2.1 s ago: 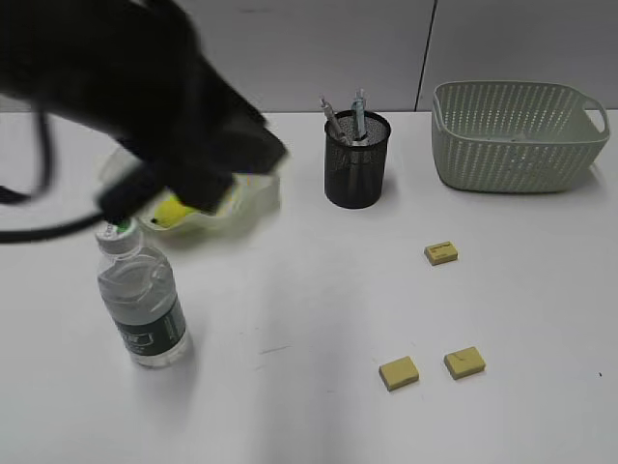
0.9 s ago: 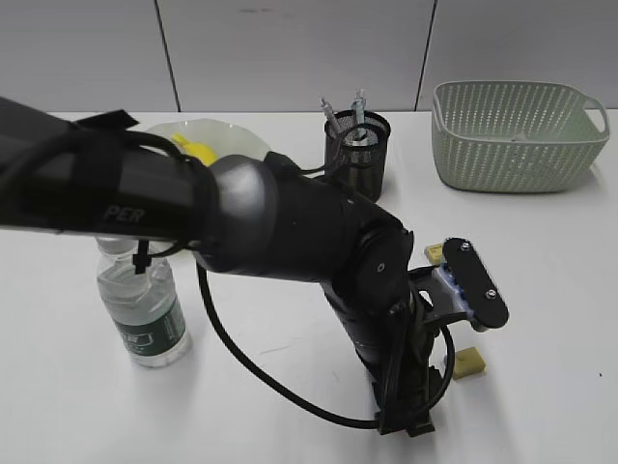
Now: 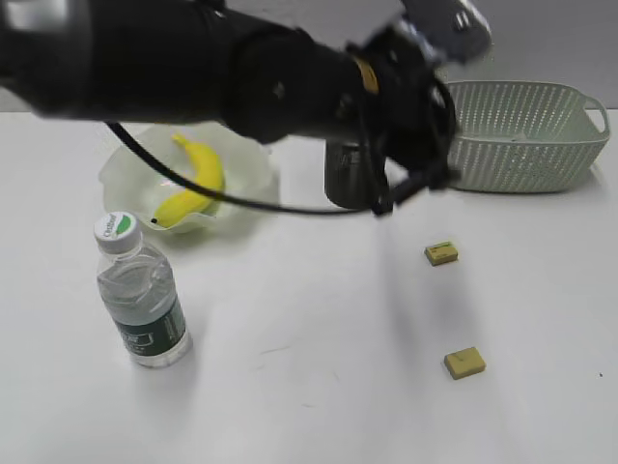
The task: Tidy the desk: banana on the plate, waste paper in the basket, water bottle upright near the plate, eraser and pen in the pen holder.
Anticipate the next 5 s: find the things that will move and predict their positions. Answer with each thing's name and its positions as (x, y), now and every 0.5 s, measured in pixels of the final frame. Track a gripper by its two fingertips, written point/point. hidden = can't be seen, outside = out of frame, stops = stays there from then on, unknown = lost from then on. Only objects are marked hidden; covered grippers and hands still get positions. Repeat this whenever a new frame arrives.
robot's left gripper: (435, 122)/(447, 138) (356, 78)/(370, 86) (350, 83)/(372, 94) (347, 66)/(374, 77) (205, 112)/(225, 124) outside outside outside stops
robot's right gripper: outside outside outside outside outside outside outside outside outside (609, 194)/outside (451, 223)/(500, 208)

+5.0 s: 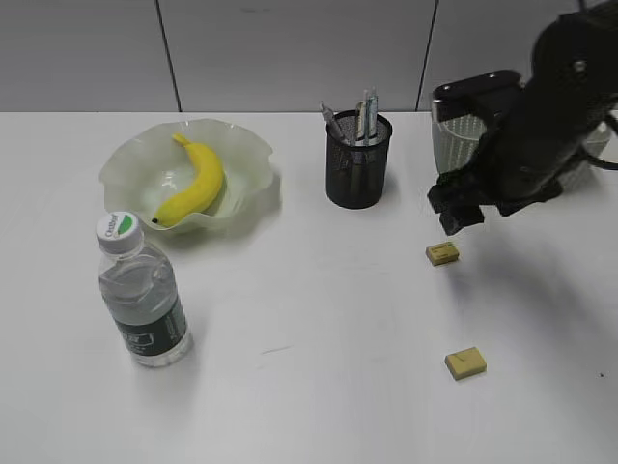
yellow eraser: (441, 253) (444, 253) (444, 216) hidden hidden hidden hidden hidden hidden hidden hidden
robot's left gripper: outside outside outside outside outside outside outside outside (188, 67)/(208, 79) (424, 280)/(443, 306) (475, 323)/(504, 372)
robot's right gripper: (455, 222)/(505, 207) (426, 254)/(468, 241) (430, 214)/(453, 207) (375, 69)/(397, 65) (358, 100)/(397, 92) (487, 141)/(522, 127) outside outside stops

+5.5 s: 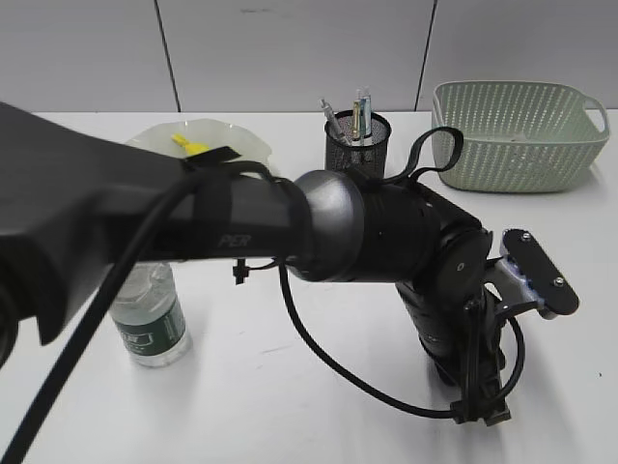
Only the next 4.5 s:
robot's left gripper: (468, 361)/(477, 379) (406, 85)/(420, 93) (361, 60)/(375, 66) (351, 89)/(382, 103) (307, 48)/(332, 58) outside/(16, 220) outside stops

